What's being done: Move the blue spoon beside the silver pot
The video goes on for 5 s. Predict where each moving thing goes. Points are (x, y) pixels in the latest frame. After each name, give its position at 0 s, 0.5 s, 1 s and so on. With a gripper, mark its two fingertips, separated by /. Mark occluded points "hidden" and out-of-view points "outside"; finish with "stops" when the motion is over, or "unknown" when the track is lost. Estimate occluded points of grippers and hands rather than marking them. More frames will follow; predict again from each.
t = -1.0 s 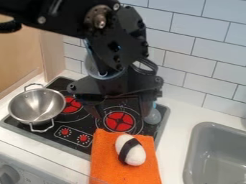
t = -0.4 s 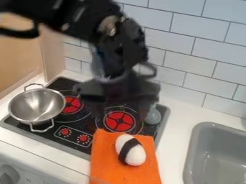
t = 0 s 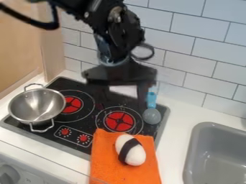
blue-handled spoon with grey bowl: (152, 110) (152, 110) (152, 110) (152, 110) (153, 110) (156, 106) (159, 100) (149, 92) (123, 83) (94, 78) (89, 80)
black robot gripper: (103, 109)/(143, 110) (117, 97)/(150, 96) (128, 98)/(158, 96) (132, 99)/(156, 98) (136, 99)/(155, 99) (139, 97)/(156, 96) (142, 91)/(159, 90) (132, 83)/(150, 82) (107, 74)/(126, 73) (78, 70)/(97, 69) (74, 73)/(91, 72)

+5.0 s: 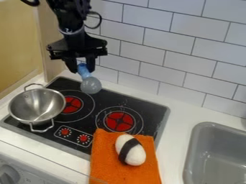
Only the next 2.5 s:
blue-handled spoon with grey bowl: (89, 80) (89, 91) (90, 99) (90, 96) (91, 94) (91, 94)
black robot gripper: (74, 73)/(91, 72) (75, 83)/(90, 84) (75, 91)/(91, 91) (69, 88)/(91, 88) (68, 81)/(96, 81) (66, 70)/(95, 68)

